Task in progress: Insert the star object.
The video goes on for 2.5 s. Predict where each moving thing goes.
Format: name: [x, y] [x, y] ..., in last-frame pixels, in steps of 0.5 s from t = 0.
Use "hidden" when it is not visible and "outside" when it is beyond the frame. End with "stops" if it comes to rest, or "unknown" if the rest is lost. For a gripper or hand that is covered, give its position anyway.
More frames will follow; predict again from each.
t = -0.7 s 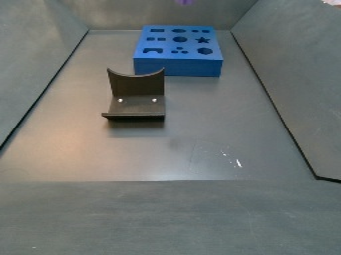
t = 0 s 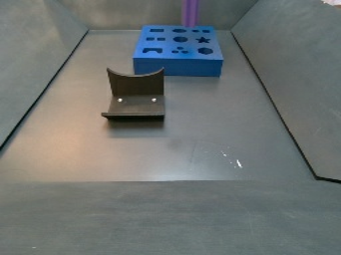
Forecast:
purple star peg: [190, 13] [202, 18] [205, 20] [206, 19] [207, 18] [208, 16]

